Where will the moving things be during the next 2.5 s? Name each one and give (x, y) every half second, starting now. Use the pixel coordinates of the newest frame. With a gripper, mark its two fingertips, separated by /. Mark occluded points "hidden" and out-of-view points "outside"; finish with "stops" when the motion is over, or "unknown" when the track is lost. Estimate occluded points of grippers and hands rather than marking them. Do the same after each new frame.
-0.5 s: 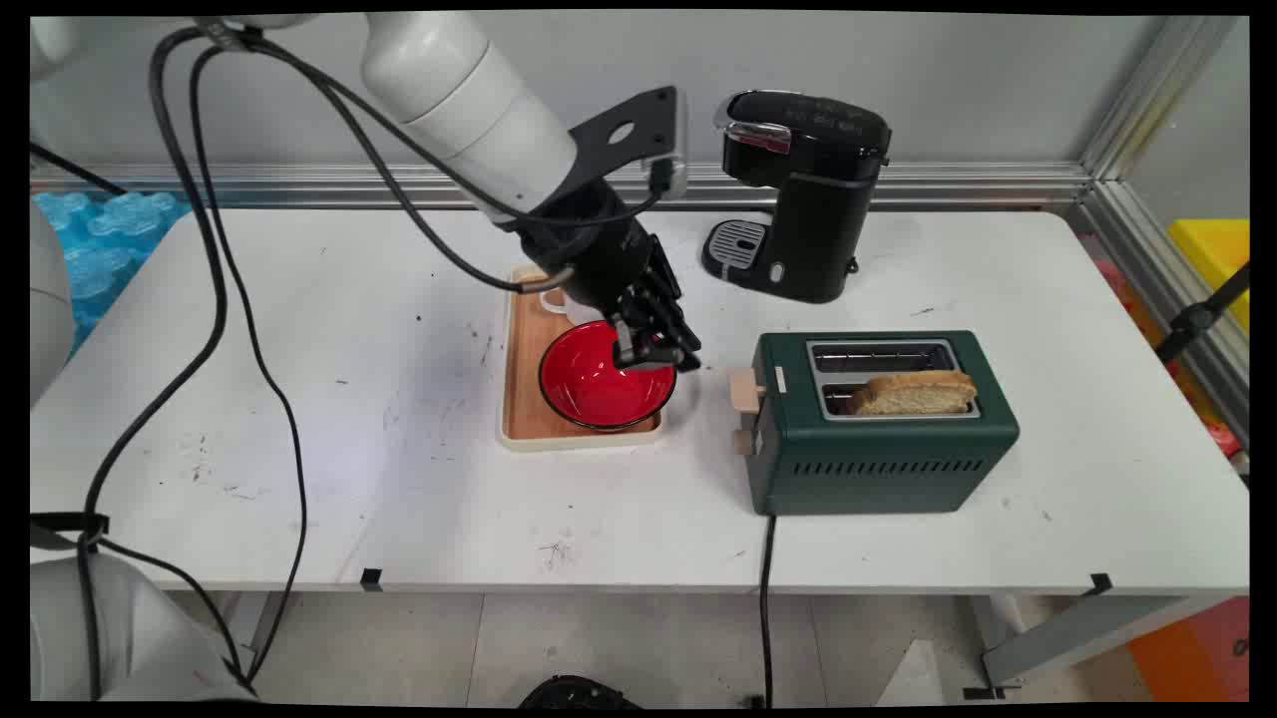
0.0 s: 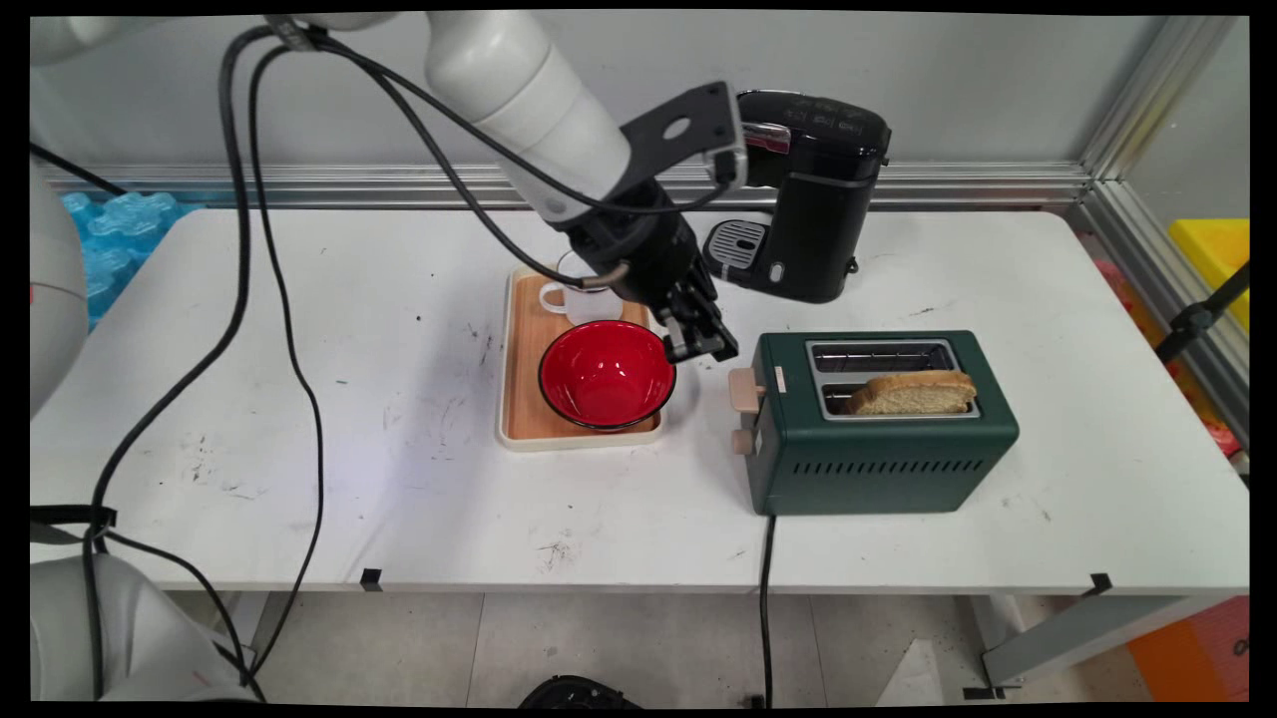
beige toaster lever: (744, 391) (744, 393) (743, 406) (741, 420) stops
robot gripper: (726, 357)/(732, 351) (745, 381)/(751, 375) (750, 392)/(756, 386) (748, 405)/(754, 399) (736, 414)/(742, 408) (728, 415)/(734, 409)

